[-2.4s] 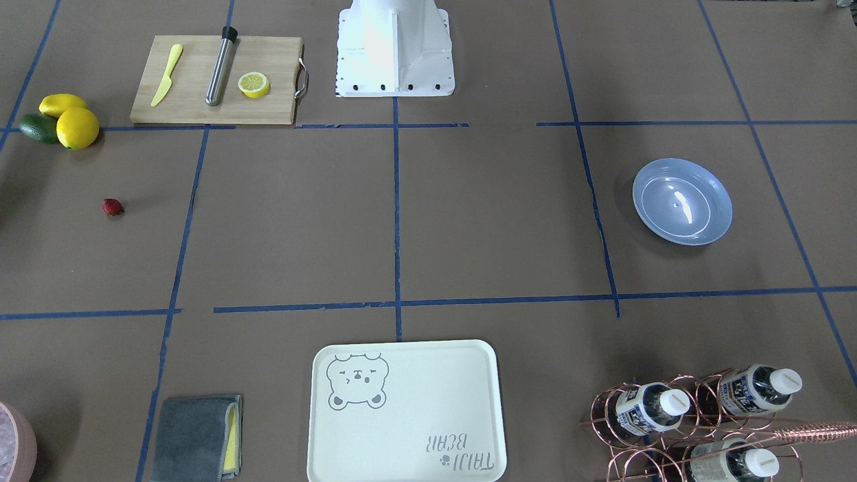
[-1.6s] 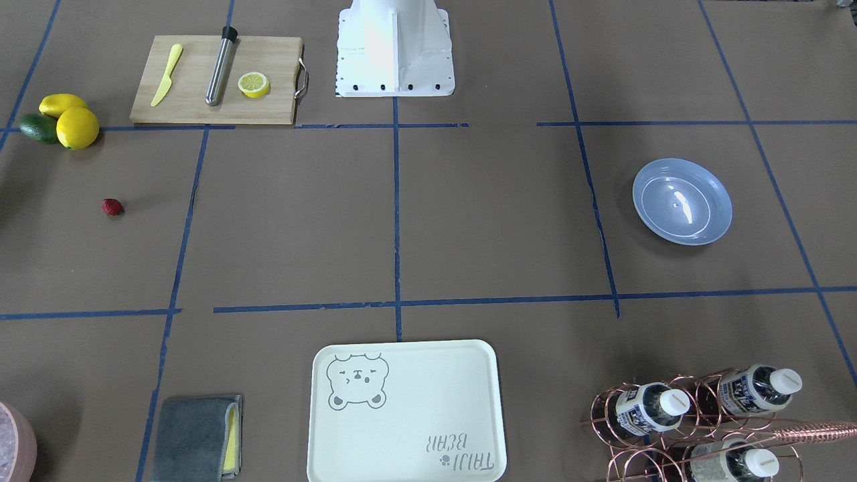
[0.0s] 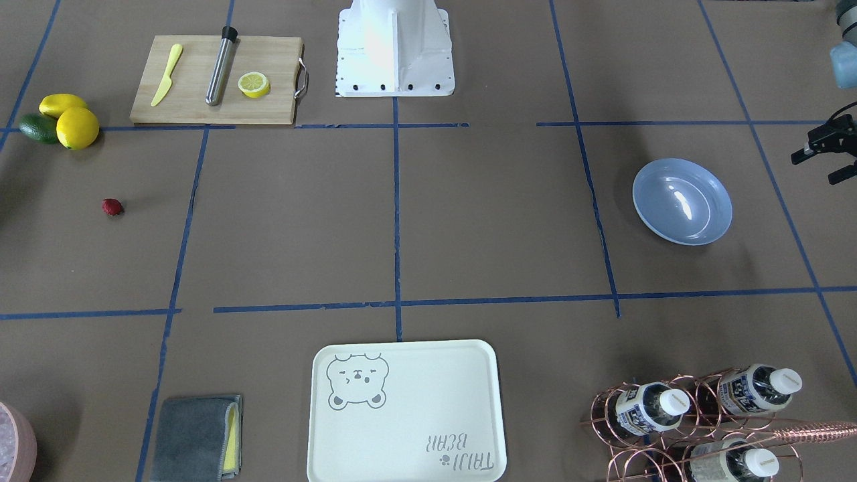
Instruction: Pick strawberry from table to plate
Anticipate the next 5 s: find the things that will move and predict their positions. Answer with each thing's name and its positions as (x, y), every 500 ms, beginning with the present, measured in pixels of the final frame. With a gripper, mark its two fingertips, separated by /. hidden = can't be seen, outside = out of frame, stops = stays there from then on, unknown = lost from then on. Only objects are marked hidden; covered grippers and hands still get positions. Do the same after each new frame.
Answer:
blue plate: (683, 202) (683, 202) (683, 202) (683, 202) (682, 202) (670, 199) (657, 196) (577, 192) (478, 188) (379, 184) (381, 190)
robot's left gripper: (830, 180)/(795, 161) (788, 193)/(751, 181) (769, 207)/(733, 196) (756, 217)/(723, 207) (735, 219)/(707, 209) (719, 216)/(713, 214) (706, 212)/(704, 211) (660, 197)/(658, 196) (518, 186)/(517, 186) (422, 183)/(421, 183) (429, 191)/(427, 191)

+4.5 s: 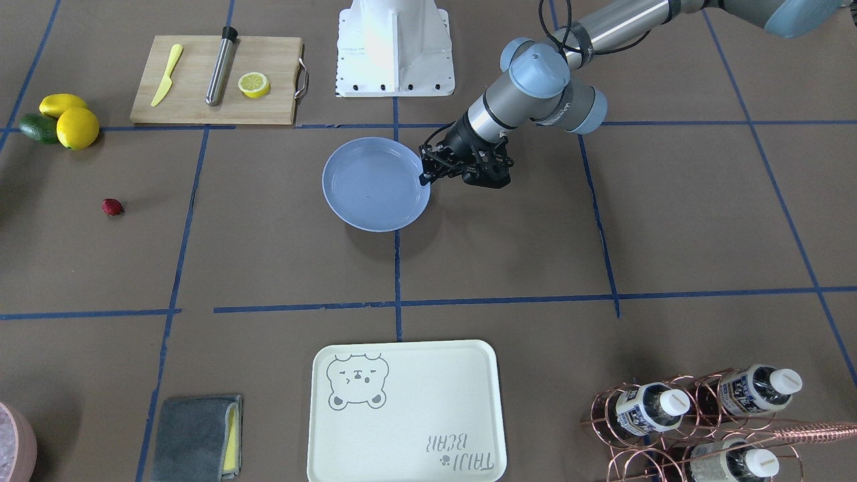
blue plate: (376, 183) (382, 190) (387, 197) (391, 202) stops
red strawberry: (113, 208) (113, 208) (113, 208) (113, 208) (113, 208) (113, 208) (113, 208) (113, 208) (112, 208) (111, 208) (134, 208)
robot's left gripper: (422, 183)/(420, 183) (429, 192)/(427, 191) (431, 193)/(429, 193) (435, 197)/(433, 197) (439, 199)/(435, 199) (459, 199)/(423, 195) (464, 195)/(426, 188) stops
robot's right gripper: outside outside outside outside outside outside (77, 200)/(30, 209) (114, 204)/(67, 208) (126, 203)/(82, 207) (120, 209)/(100, 210) (127, 209)/(110, 211)

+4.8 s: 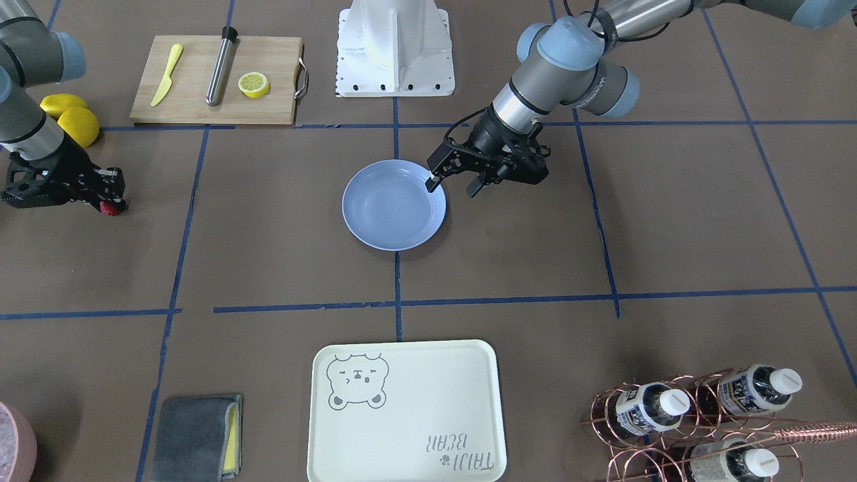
red strawberry: (110, 208) (170, 208) (231, 209) (311, 196) (361, 193) (388, 199) (392, 203) stops
robot's left gripper: (465, 196)/(427, 190) (469, 195)/(431, 189) (532, 206)/(493, 197) (665, 191)/(620, 179) (740, 173)/(692, 161) (746, 169)/(700, 157) stops
robot's right gripper: (122, 209)/(104, 211) (142, 207)/(125, 210) (225, 213)/(209, 215) (341, 195)/(325, 196) (392, 197)/(375, 196) (398, 203)/(382, 201) (405, 206)/(390, 204) (405, 209)/(389, 206) (403, 210)/(388, 207) (406, 210)/(381, 205) (407, 201)/(363, 194)

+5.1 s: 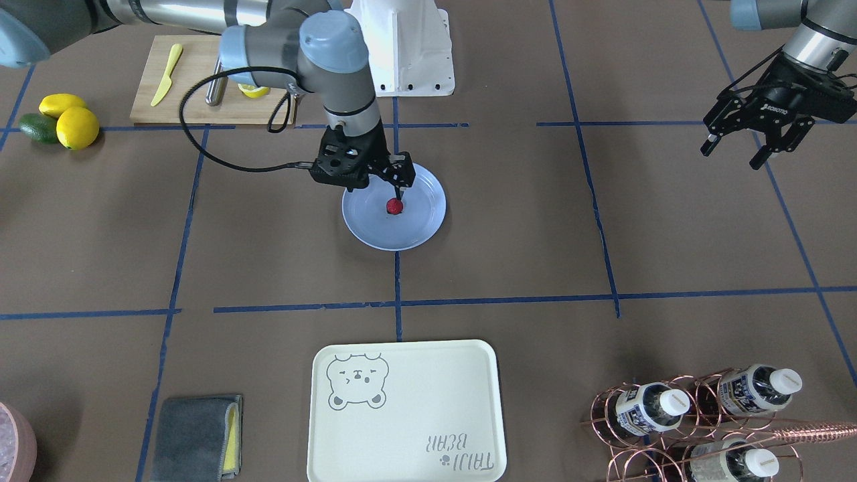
robot's left gripper: (751, 168)/(705, 156) (822, 171)/(772, 153) outside/(849, 153) outside outside outside outside outside/(853, 136) outside/(846, 134) stops
robot's right gripper: (400, 198)/(355, 191) (281, 183)/(233, 180) (102, 190)/(49, 192) outside outside outside outside outside outside outside outside

